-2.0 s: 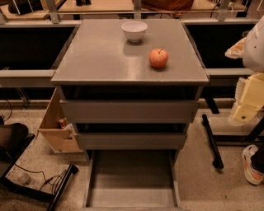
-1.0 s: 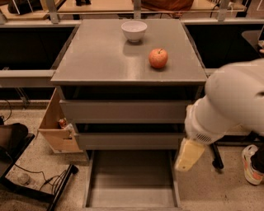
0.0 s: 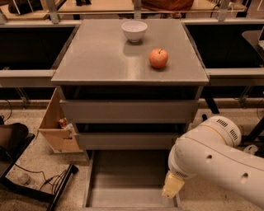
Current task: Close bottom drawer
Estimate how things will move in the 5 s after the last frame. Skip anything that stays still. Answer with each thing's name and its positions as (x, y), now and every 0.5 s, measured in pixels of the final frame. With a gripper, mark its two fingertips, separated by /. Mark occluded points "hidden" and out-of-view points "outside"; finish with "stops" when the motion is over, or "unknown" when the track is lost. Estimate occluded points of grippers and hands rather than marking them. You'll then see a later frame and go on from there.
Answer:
robot gripper with yellow fingers: (175, 144)/(166, 196) (160, 162)/(150, 207) (151, 171)/(140, 209) (150, 173)/(140, 209) (144, 179)/(138, 209) (148, 194)/(142, 209) (149, 202)/(144, 209) (150, 204)/(144, 209) (150, 204)/(144, 209) (150, 203)/(144, 209) (154, 206)/(147, 209)

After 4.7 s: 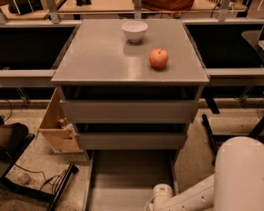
gray drawer: (132, 185) (132, 185) (132, 185) (132, 185) (132, 185) (132, 183) (132, 179) (132, 173) (132, 167) (132, 167) (132, 165)
robot gripper with yellow fingers: (150, 203)/(144, 209) (155, 207)/(148, 209) (156, 209)/(148, 209) (151, 209)/(145, 209) (148, 209)/(141, 209) (145, 209)/(138, 209) (139, 209)/(132, 209) (136, 198)/(130, 209) (135, 188)/(129, 202) (132, 187)/(126, 199) (131, 184)/(126, 195)

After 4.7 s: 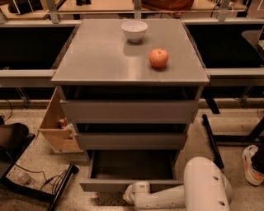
gray drawer: (132, 167) (132, 163) (132, 161) (132, 159) (132, 156) (132, 155) (132, 155) (132, 154) (132, 151) stops
robot gripper with yellow fingers: (130, 187)/(125, 198) (132, 182)/(127, 193) (133, 178)/(128, 190) (133, 175)/(128, 187) (134, 171)/(129, 183) (134, 168)/(130, 181) (134, 168)/(130, 181) (134, 167)/(129, 183) (134, 164)/(125, 190) (133, 165)/(128, 183) (133, 164)/(129, 177)

